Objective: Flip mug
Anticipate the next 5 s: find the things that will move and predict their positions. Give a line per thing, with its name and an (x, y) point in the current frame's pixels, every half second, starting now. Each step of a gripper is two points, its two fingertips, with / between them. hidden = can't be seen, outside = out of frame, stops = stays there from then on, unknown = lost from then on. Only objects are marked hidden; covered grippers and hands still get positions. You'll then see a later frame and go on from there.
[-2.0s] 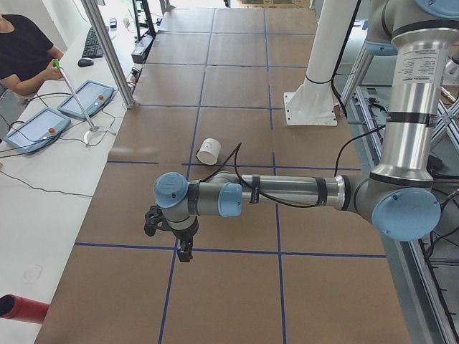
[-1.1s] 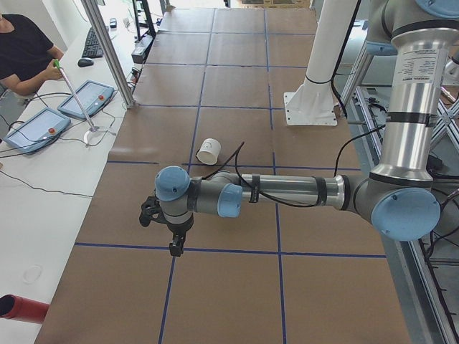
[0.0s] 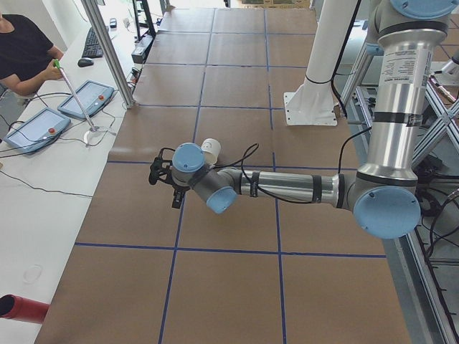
white mug with black handle: (209, 151) (209, 151) (209, 151) (209, 151) (209, 151) (209, 151) (209, 151) (209, 150) (209, 147) (211, 142) (212, 134)
black robot gripper: (176, 208)/(179, 201) (188, 195)/(191, 187) (197, 182)/(200, 172) (203, 166)/(205, 155) (204, 163)/(206, 154) (206, 160)/(207, 152) (207, 158)/(208, 150) (207, 155)/(208, 150) (208, 152)/(209, 149) (210, 147)/(210, 144) (211, 139)/(211, 135)

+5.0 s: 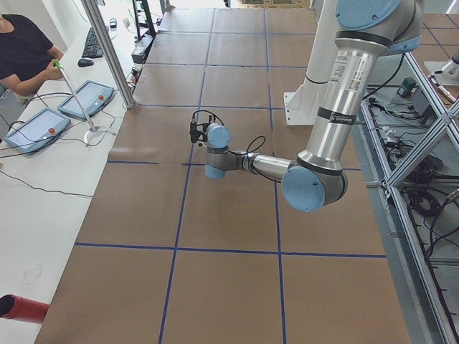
white mug with black handle: (212, 135) (210, 116) (209, 100) (212, 90) (217, 90) (221, 94) (225, 98) (227, 99) stops
black robot gripper: (211, 140)/(212, 137) (209, 120)/(209, 117) (208, 102)/(209, 99) (212, 89)/(213, 85) (217, 87)/(217, 83) (221, 91)/(222, 88) (225, 95)/(225, 92) (226, 96)/(227, 93) (227, 97)/(228, 93) (224, 95)/(225, 90) (216, 91)/(218, 86)

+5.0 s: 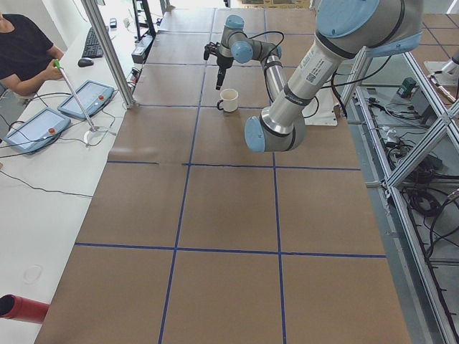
black robot gripper: (218, 90)/(219, 85) (199, 102)/(202, 96) (184, 122)/(187, 116) (175, 162)/(178, 156) (166, 202)/(170, 197) (161, 237)/(165, 231) (172, 249)/(175, 243) (181, 258)/(183, 252) stops

